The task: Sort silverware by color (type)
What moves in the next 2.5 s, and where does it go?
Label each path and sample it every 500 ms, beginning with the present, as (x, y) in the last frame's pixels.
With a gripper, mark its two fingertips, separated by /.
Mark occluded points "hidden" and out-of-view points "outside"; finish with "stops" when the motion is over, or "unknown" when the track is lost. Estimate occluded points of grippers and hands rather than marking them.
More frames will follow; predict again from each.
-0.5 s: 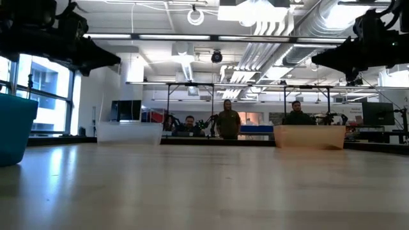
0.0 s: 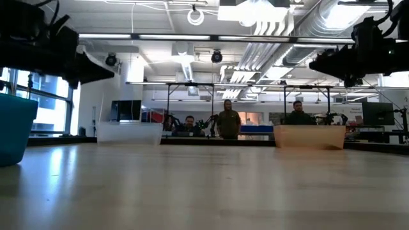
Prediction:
robot's left gripper: (115, 73)/(115, 73) (114, 83)/(114, 83) (114, 93)/(114, 93) stops

